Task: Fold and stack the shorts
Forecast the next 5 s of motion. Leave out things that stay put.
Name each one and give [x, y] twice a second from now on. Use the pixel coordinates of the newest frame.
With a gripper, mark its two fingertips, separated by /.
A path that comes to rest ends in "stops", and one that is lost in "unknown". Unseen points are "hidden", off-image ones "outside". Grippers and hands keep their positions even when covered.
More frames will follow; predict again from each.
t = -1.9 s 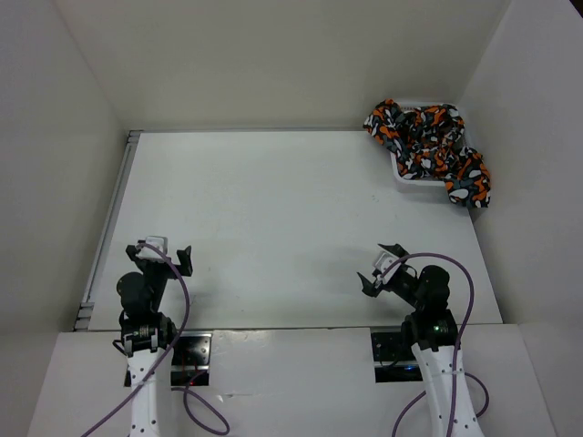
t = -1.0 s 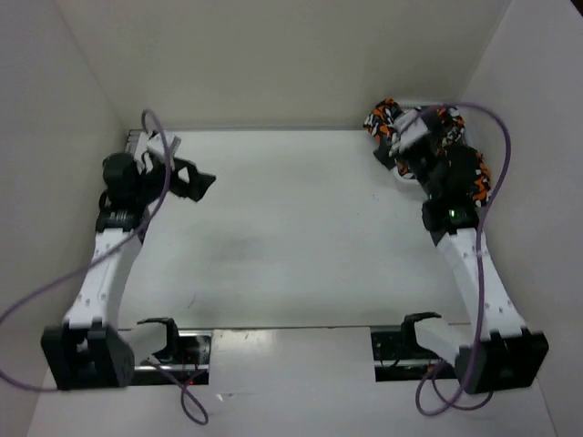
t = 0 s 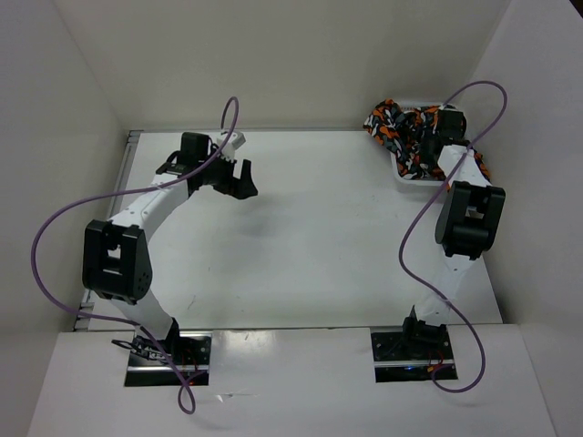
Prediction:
orange camouflage shorts: [430, 147] [423, 137] [346, 119] [259, 225] [275, 236] [276, 233] [282, 205] [285, 202] [286, 205] [287, 218] [282, 228]
robot's left gripper: [237, 183]/[257, 192] [231, 178]/[253, 187] [190, 151]/[219, 162] [197, 168]/[224, 178] [248, 231]/[269, 247] [243, 253]/[262, 270] [225, 212]/[249, 224] [216, 251]/[240, 265] [230, 256]/[230, 256] [208, 268]/[211, 269] [202, 239]/[220, 243]
robot's right gripper: [425, 160]/[440, 162] [427, 106]/[427, 106] outside [298, 147]/[298, 147] [347, 204]/[348, 204] [355, 215]/[356, 215] [345, 217]/[358, 213] [348, 204]/[366, 193] [360, 230]/[360, 230] [364, 255]/[364, 255] [350, 244]/[362, 222]

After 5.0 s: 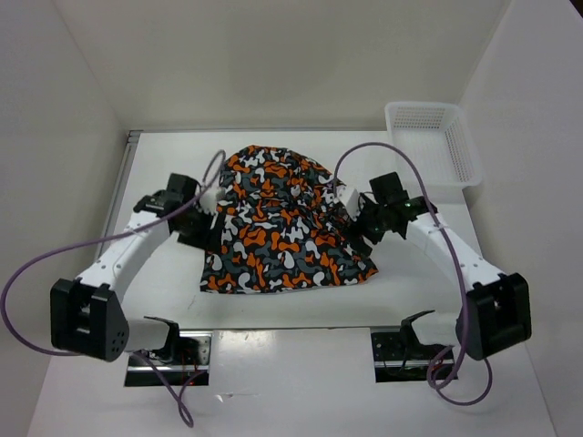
orange camouflage shorts: [282, 228] [282, 228] [288, 230] [285, 234] [284, 234] [283, 234] [283, 234] [280, 239] [278, 241] [278, 241] [279, 236]
robot's left gripper: [202, 246]/[220, 252] [204, 236]/[223, 238] [227, 258]/[227, 258] [209, 263]/[216, 264] [208, 200]/[225, 201] [213, 209]/[230, 210] [224, 209]/[228, 209] [211, 227]/[211, 227] [199, 182]/[216, 183] [215, 174]/[233, 176] [233, 175]/[233, 175]
robot's right gripper: [352, 249]/[364, 226] [343, 248]/[353, 234] [355, 245]/[355, 245] [356, 257]/[367, 243] [314, 203]/[328, 188] [311, 208]/[326, 197] [316, 208]/[320, 204] [333, 189]/[333, 189] [337, 181]/[337, 181] [335, 182]/[335, 182] [341, 171]/[341, 171]

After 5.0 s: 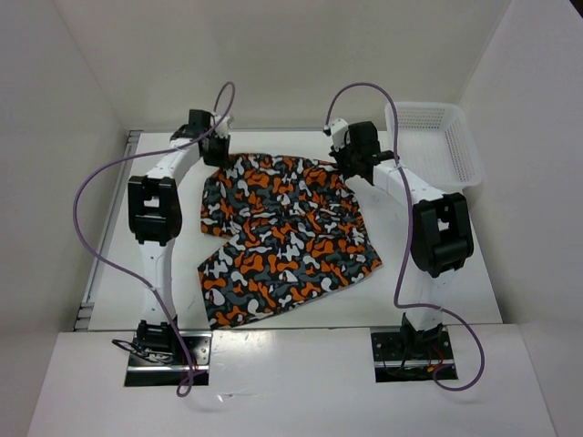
orange camouflage shorts: [279, 236] [272, 222] [275, 249] [273, 253] [273, 253] [266, 240] [267, 233] [273, 244] [281, 258] stops
robot's left gripper: [229, 166]/[229, 166] [224, 167]/[224, 167] [204, 230]/[220, 237] [201, 249]/[220, 254] [210, 242]/[225, 246] [201, 212]/[201, 212] [197, 178]/[197, 178] [211, 258]/[211, 258] [213, 280]/[219, 283] [213, 281]/[220, 283] [224, 259]/[231, 262]
robot's right gripper: [343, 166]/[343, 166] [346, 157]/[346, 157] [349, 218]/[349, 218] [347, 237]/[347, 237] [347, 241]/[347, 241] [334, 204]/[334, 204] [344, 168]/[344, 168] [350, 203]/[350, 203] [357, 218]/[357, 218] [362, 241]/[361, 224] [329, 209]/[331, 207]

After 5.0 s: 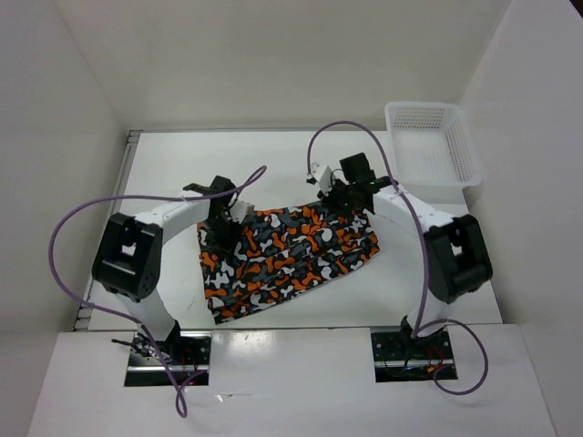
orange camouflage shorts: [280, 258] [276, 242] [270, 211] [270, 211] [270, 211] [269, 212] [269, 214] [271, 224] stops
robot's left gripper: [224, 259]/[231, 262] [221, 233]/[228, 235] [213, 189]/[224, 192] [188, 223]/[200, 223] [187, 227]/[200, 227] [201, 236]/[201, 236] [191, 221]/[191, 221] [198, 253]/[198, 253] [192, 257]/[198, 257] [215, 208]/[225, 210] [257, 250]/[264, 254]
robot's right gripper: [329, 211]/[330, 209] [327, 210]/[327, 210] [316, 168]/[319, 167] [330, 213]/[336, 203] [334, 233]/[338, 219] [339, 227]/[339, 227] [340, 209]/[340, 209] [345, 247]/[345, 241] [352, 257]/[352, 255] [327, 210]/[329, 206] [329, 213]/[330, 213]

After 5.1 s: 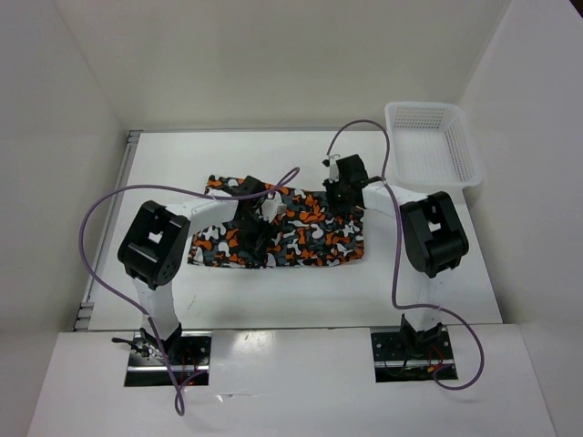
orange camouflage shorts: [271, 226] [271, 226] [271, 226] [271, 227] [271, 225] [288, 208] [303, 196] [305, 195] [312, 190] [314, 183] [298, 191]
robot's left gripper: [257, 256]/[263, 260] [257, 254]/[265, 259] [275, 219]/[283, 225] [293, 236]/[301, 243] [293, 233]/[301, 240] [289, 216]/[298, 223] [288, 208]/[297, 214] [229, 201]/[243, 204] [250, 210]/[250, 210] [277, 212]/[277, 212] [266, 210]/[266, 210]
robot's right gripper: [330, 208]/[331, 208] [333, 196]/[341, 194] [350, 228]/[371, 232] [349, 237]/[354, 238] [353, 226]/[353, 226] [363, 186]/[363, 186] [375, 181]/[375, 181] [374, 174]/[374, 174] [380, 169]/[380, 169] [318, 161]/[318, 161] [286, 177]/[286, 177]

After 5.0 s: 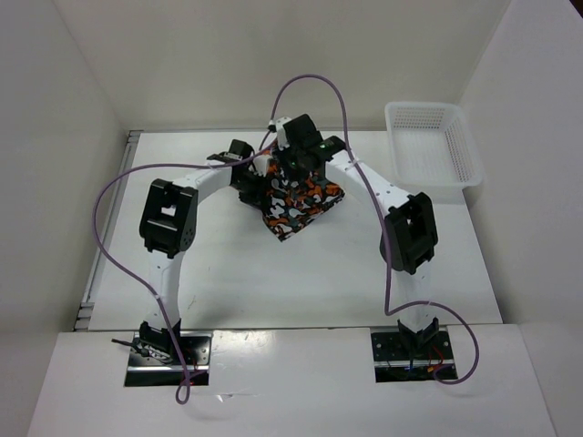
orange camouflage shorts: [297, 191] [292, 191] [288, 188] [287, 188] [287, 190] [286, 196] [284, 201] [284, 201] [283, 203] stops
robot's left gripper: [266, 210]/[266, 210] [259, 206]/[261, 206] [225, 196]/[235, 197] [235, 160]/[256, 165] [248, 178]/[257, 180] [246, 182]/[256, 184] [232, 167]/[255, 173] [245, 212]/[266, 218] [257, 218]/[257, 218] [254, 224]/[254, 224] [253, 226]/[253, 226]
robot's right gripper: [286, 177]/[286, 177] [267, 189]/[272, 186] [245, 194]/[253, 184] [308, 178]/[322, 170] [322, 199]/[333, 195] [325, 222]/[325, 222] [320, 178]/[334, 175] [314, 172]/[328, 173] [307, 170]/[318, 171] [305, 166]/[315, 169] [297, 169]/[297, 169]

